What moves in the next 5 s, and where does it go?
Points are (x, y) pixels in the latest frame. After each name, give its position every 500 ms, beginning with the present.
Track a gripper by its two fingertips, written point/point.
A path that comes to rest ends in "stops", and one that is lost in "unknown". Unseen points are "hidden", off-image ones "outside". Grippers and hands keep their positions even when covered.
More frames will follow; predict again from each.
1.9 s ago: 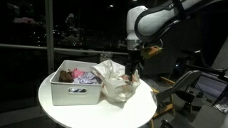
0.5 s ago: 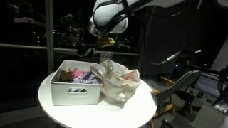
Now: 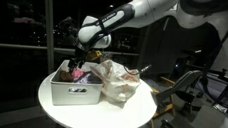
purple patterned garment: (85, 82) (85, 82) (85, 82) (85, 82) (85, 81) (84, 77) (85, 67) (87, 56) (95, 43) (107, 34) (119, 32)
gripper: (80, 68)/(71, 72) (88, 71)/(81, 76) (92, 75)/(86, 80) (89, 76)/(86, 79) (87, 77)/(87, 77) (85, 66)/(84, 67) (84, 46)/(84, 47) (91, 27)/(90, 27) outside outside outside

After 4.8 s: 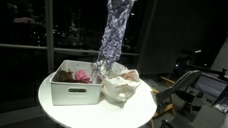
purple patterned garment: (115, 31) (125, 32) (136, 34) (135, 40) (128, 46) (124, 54) (121, 63) (120, 73) (120, 82) (119, 87) (117, 88)
gripper: outside outside outside outside (132, 15)/(131, 15) (127, 27)/(126, 27) (120, 45)/(120, 45) (123, 57)/(122, 58) (125, 76)/(124, 76) (116, 79)/(116, 80) (111, 87)/(110, 87)

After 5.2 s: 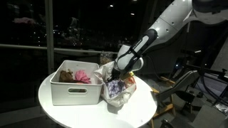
purple patterned garment: (116, 88) (113, 83) stops
brown plush animal: (67, 77) (67, 77) (67, 77) (67, 77) (67, 77) (67, 77) (67, 78) (67, 78) (69, 76) (72, 65) (83, 55)
gripper: (110, 86)/(110, 87) (114, 73)/(114, 73) (114, 70)/(110, 72) (110, 59)/(101, 62) (87, 54)/(76, 56) (73, 63)/(62, 65) (71, 72)/(61, 76) (71, 79)/(64, 83) (68, 79)/(65, 80) (70, 66)/(70, 66) (78, 50)/(78, 50)

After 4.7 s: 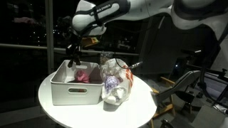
brown plush animal: (74, 57) (91, 53) (108, 50) (122, 58) (118, 70) (114, 78) (115, 79) (116, 80) (117, 82) stops
gripper: (72, 57)/(72, 57) (85, 47)/(85, 47) (105, 45)/(105, 45) (119, 55)/(119, 55) (116, 68)/(116, 68) (111, 77)/(111, 77) (115, 78)/(115, 78) (118, 78)/(114, 78) (121, 67)/(112, 67) (110, 59)/(100, 60) (91, 62)/(80, 63)

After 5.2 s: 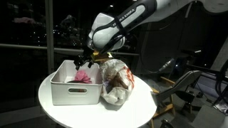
green and red plush toy: (79, 90) (79, 90) (79, 90) (80, 90) (80, 89) (81, 80) (87, 66) (100, 55) (118, 58) (116, 75) (117, 79)
gripper: (89, 67)/(77, 69) (90, 77)/(79, 81) (87, 83)/(77, 88) (87, 86)/(77, 91) (85, 88)/(80, 90) (83, 82)/(80, 83) (88, 61)/(86, 61) (101, 50)/(99, 50) (120, 55)/(117, 55) (116, 72)/(114, 71) (115, 79)/(112, 79)

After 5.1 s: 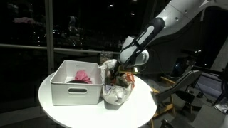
pink cloth: (82, 78) (82, 78) (82, 78) (82, 78) (82, 78) (82, 78) (82, 78) (82, 79) (82, 75) (85, 66) (93, 58)
gripper: (115, 79)/(113, 79) (119, 79)/(111, 79) (119, 71)/(109, 71) (104, 61)/(94, 61) (92, 61)/(80, 62) (88, 68)/(78, 70) (87, 75)/(77, 78) (84, 79)/(79, 81) (81, 72)/(80, 72) (87, 60)/(86, 61) (97, 50)/(96, 50)

